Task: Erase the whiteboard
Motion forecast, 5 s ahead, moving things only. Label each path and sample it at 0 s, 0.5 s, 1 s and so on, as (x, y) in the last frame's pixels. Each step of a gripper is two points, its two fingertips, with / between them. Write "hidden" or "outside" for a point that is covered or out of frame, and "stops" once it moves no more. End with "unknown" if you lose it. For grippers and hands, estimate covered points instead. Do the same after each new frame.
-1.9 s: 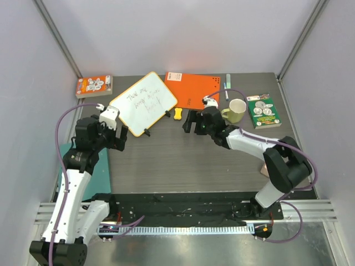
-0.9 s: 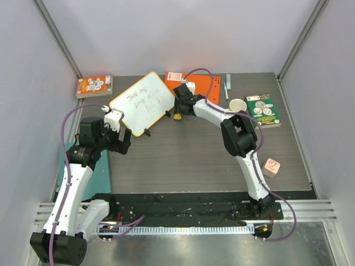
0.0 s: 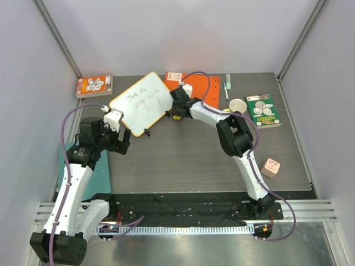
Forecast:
yellow bone-shaped eraser: (177, 114) (181, 117) (186, 122) (186, 124) (186, 124) (183, 124) (175, 115) (167, 105) (165, 104) stops
robot's left gripper: (110, 135)/(129, 142) (109, 135)/(128, 142) (101, 131)/(119, 132) (102, 131)/(119, 132) (100, 131)/(118, 131) (97, 120)/(112, 116) (102, 107)/(113, 103) (110, 106)/(118, 104) (115, 102)/(119, 101) (119, 102)/(120, 102) (120, 104)/(120, 104)
robot's right gripper: (175, 112)/(182, 113) (180, 115)/(185, 116) (185, 121)/(190, 121) (185, 123)/(191, 123) (186, 124)/(191, 124) (182, 124)/(187, 124) (173, 115)/(178, 114) (165, 106)/(170, 106) (163, 104)/(168, 105) (162, 102)/(167, 102) (161, 105)/(166, 105)

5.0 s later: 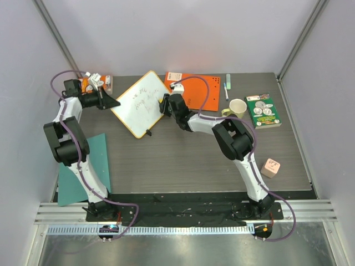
yellow bone-shaped eraser: (163, 104) (146, 103) (146, 101) (142, 100) (131, 105) (150, 94) (145, 98) (142, 100) (142, 102) (143, 103) (151, 100)
robot's right gripper: (161, 105)/(166, 105) (143, 104)/(148, 103) (150, 99)/(155, 98) (147, 99)/(152, 98) (128, 108)/(133, 107) (148, 91)/(153, 91) (143, 97)/(148, 97) (140, 101)/(145, 101) (141, 102)/(146, 102) (141, 104)/(147, 104) (152, 100)/(157, 101)

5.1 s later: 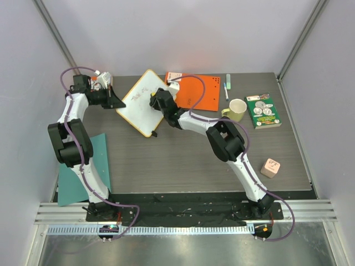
yellow bone-shaped eraser: (154, 99) (142, 105) (131, 102) (149, 87) (147, 91) (135, 99) (152, 94) (152, 96) (132, 104) (127, 108) (151, 102)
robot's left gripper: (125, 105)/(126, 105) (125, 106)/(125, 106) (125, 106)/(125, 106) (126, 107)/(127, 107) (127, 112)/(127, 112) (125, 113)/(125, 113) (126, 112)/(126, 112) (126, 113)/(126, 113) (124, 116)/(125, 116) (123, 117)/(123, 117) (126, 114)/(126, 114)
robot's right gripper: (152, 100)/(156, 101) (140, 106)/(146, 107) (130, 103)/(135, 103) (147, 88)/(151, 89) (144, 92)/(149, 93) (131, 101)/(136, 101) (150, 95)/(154, 96) (153, 96)/(158, 98) (134, 104)/(139, 104) (123, 112)/(128, 111) (148, 103)/(153, 104)

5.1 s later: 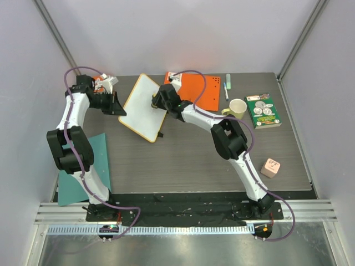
yellow-framed whiteboard: (145, 108) (145, 108) (144, 109) (144, 108) (145, 108) (143, 109) (144, 108) (145, 108) (147, 108) (153, 108) (153, 108)
yellow bone-shaped eraser: (155, 101) (159, 103) (143, 114) (149, 102) (153, 96) (137, 113) (147, 109) (156, 114) (144, 131) (180, 126) (190, 141)
robot's left gripper: (126, 114)/(126, 114) (126, 114)/(127, 114) (124, 115)/(124, 115) (125, 113)/(125, 113) (126, 113)/(126, 114) (123, 115)/(124, 115) (125, 113)/(125, 113) (125, 113)/(125, 113) (125, 112)/(125, 112) (130, 108)/(130, 108) (131, 107)/(131, 107)
robot's right gripper: (154, 101)/(158, 103) (157, 103)/(161, 105) (140, 115)/(145, 116) (147, 94)/(151, 95) (157, 100)/(161, 101) (139, 115)/(143, 116) (147, 107)/(151, 109) (156, 110)/(160, 111) (138, 137)/(142, 138) (179, 119)/(183, 121) (189, 141)/(194, 143)

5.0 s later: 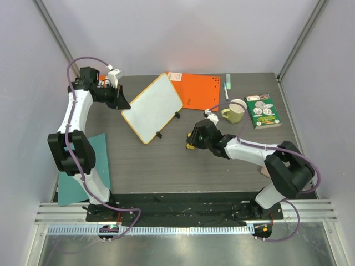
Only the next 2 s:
robot's left gripper: (131, 107)/(131, 107) (130, 105)/(131, 105) (126, 105)/(133, 108) (120, 101)/(133, 105) (99, 87)/(117, 91)
robot's right gripper: (189, 140)/(193, 141) (187, 145)/(192, 146) (182, 142)/(193, 145) (183, 141)/(197, 145) (204, 123)/(221, 129)

